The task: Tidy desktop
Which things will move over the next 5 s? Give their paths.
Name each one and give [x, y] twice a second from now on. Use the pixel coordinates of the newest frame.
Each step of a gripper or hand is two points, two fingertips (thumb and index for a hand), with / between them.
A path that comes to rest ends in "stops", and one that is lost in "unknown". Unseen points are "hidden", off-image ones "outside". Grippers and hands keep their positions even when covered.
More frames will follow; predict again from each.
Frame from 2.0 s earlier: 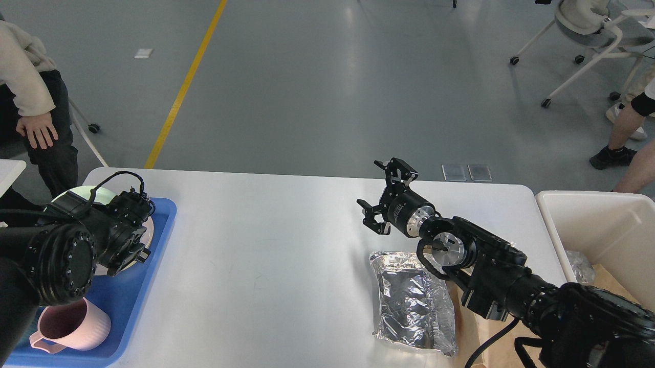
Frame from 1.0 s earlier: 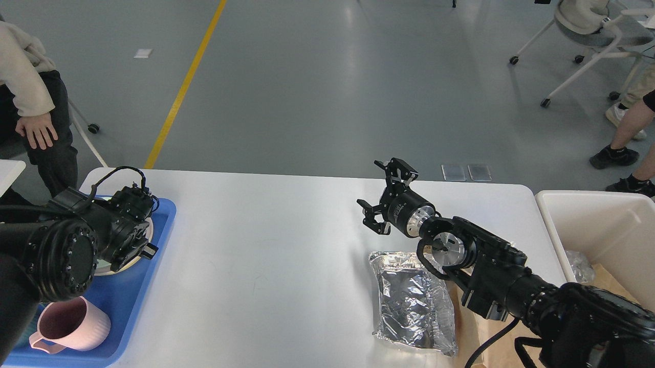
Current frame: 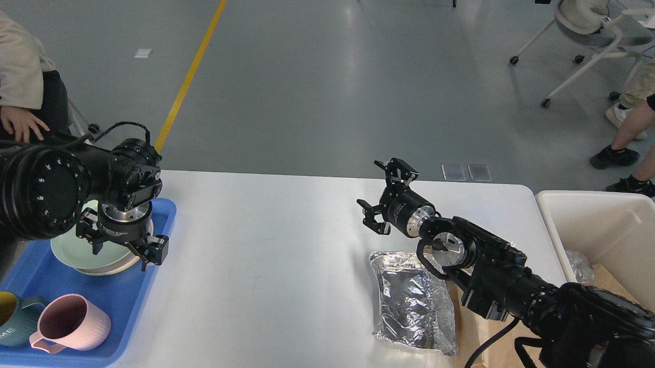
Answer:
pale green plate: [97, 233] [97, 233] [97, 233] [97, 233] [103, 235] [108, 238] stops
human hand on the right: [6, 131]/[18, 141] outside outside [6, 94]/[0, 103] [28, 193]/[35, 205] [34, 172]/[46, 186] [32, 162]/[50, 173] [20, 146]/[33, 155] [35, 143]/[49, 155] outside outside
robot's left gripper: [143, 264]/[99, 248] [145, 171]/[95, 153] [82, 85]/[17, 55] outside [17, 85]/outside [70, 88]/[43, 126] [112, 83]/[108, 127] [104, 79]/[111, 123] [104, 73]/[116, 117] [78, 41]/[114, 78] [134, 125]/[164, 153]

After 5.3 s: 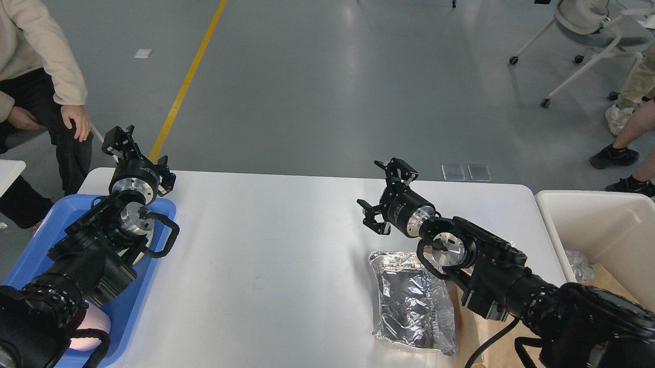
human hand on the right: [68, 127]/[78, 139] [48, 98]/[51, 116] [43, 88]/[44, 109] [45, 86]/[45, 107] stops
robot's left gripper: [130, 130]/[161, 157] [109, 129]/[143, 154] [97, 129]/[133, 153] stops
robot's right gripper: [373, 162]/[358, 197] [373, 162]/[358, 197] [373, 162]/[358, 197] [373, 162]/[358, 197] [373, 162]/[358, 197] [373, 162]/[358, 197] [373, 162]/[358, 197] [373, 162]/[358, 197] [373, 162]/[358, 197] [383, 116]/[368, 154] [425, 33]/[413, 77]

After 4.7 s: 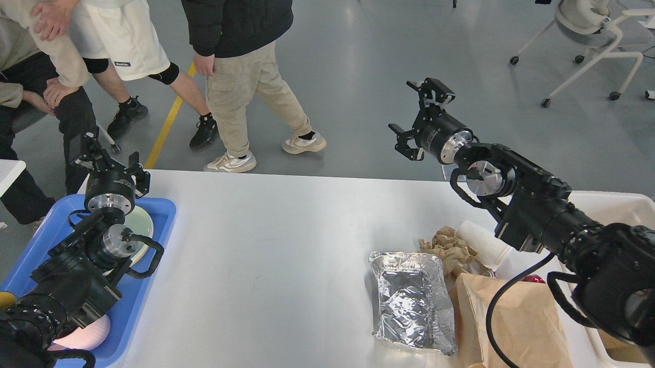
human hand on the right: [46, 83]/[46, 104] [45, 82]/[45, 104] [45, 82]/[46, 103] [46, 82]/[46, 103] [46, 82]/[46, 103] [46, 82]/[46, 103] [47, 82]/[47, 103] [47, 82]/[47, 103] [50, 81]/[49, 102] [49, 85]/[49, 106] [45, 97]/[46, 118]
robot's right gripper: [409, 75]/[392, 115] outside/[443, 42] outside/[518, 0] [460, 22]/[491, 47] [504, 44]/[545, 60] [521, 73]/[569, 82] [521, 76]/[577, 78] [502, 185]/[547, 194] [511, 239]/[551, 257] stops

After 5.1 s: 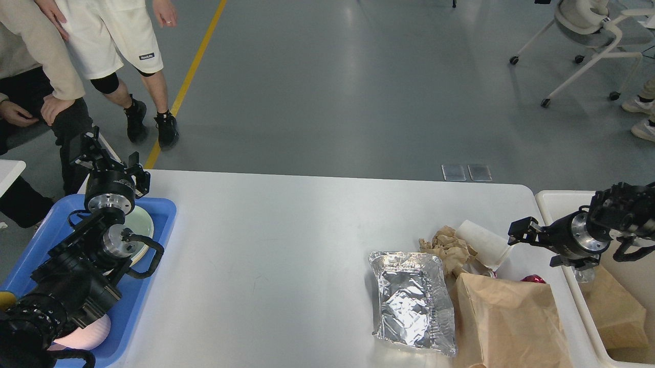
human hand on the right: [44, 99]/[45, 120] [45, 99]/[45, 121] [46, 98]/[46, 120] [47, 98]/[47, 119] [47, 97]/[47, 119] [47, 97]/[47, 119] [42, 97]/[42, 118] [13, 98]/[14, 113] outside outside outside
robot's right gripper: [510, 242]/[548, 261] [510, 236]/[548, 254] [517, 229]/[556, 248] [540, 201]/[582, 218] [648, 80]/outside outside [457, 44]/[509, 45] [425, 142]/[467, 146] [454, 189]/[492, 196] [483, 231]/[522, 240] [485, 238]/[523, 251]

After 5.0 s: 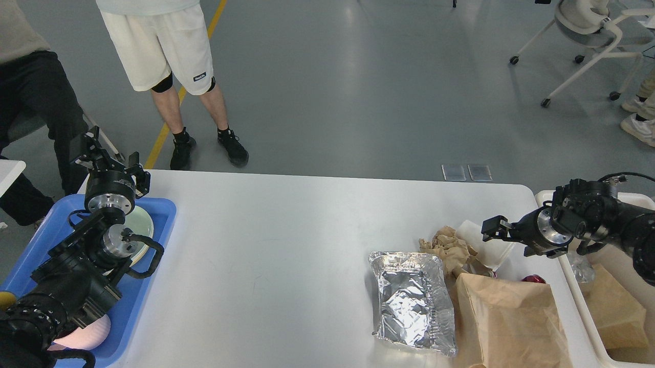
white paper cup: [486, 244] [484, 244] [488, 242] [491, 234] [491, 232] [498, 210] [518, 111] [560, 58] [632, 119] hidden [648, 265]
robot's right gripper: [485, 238]/[522, 251] [488, 240]/[522, 255] [493, 243]/[509, 251] [499, 247]/[499, 247] [495, 245]/[495, 245] [498, 216]/[498, 216] [514, 106]/[514, 106] [546, 43]/[546, 43] [646, 121]/[646, 121] outside outside

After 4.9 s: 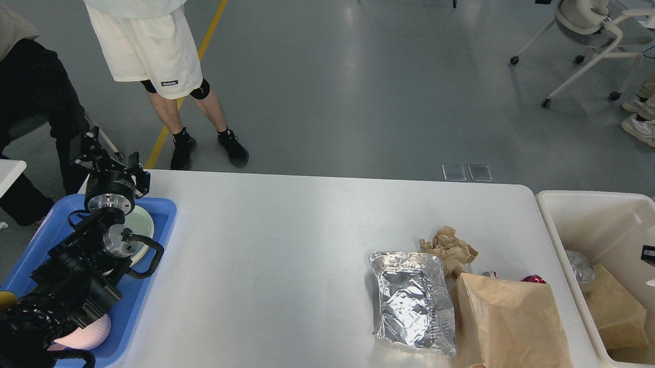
white paper cup: [654, 260] [586, 307] stops
robot's right gripper: outside [642, 248]/outside [646, 159]/outside [580, 100]/[635, 113] [490, 172]/[537, 176] [495, 257]/[538, 265] [512, 272]/[555, 282] [525, 270]/[567, 281] [523, 281]/[560, 292] [527, 290]/[544, 297] [530, 285]/[535, 287]

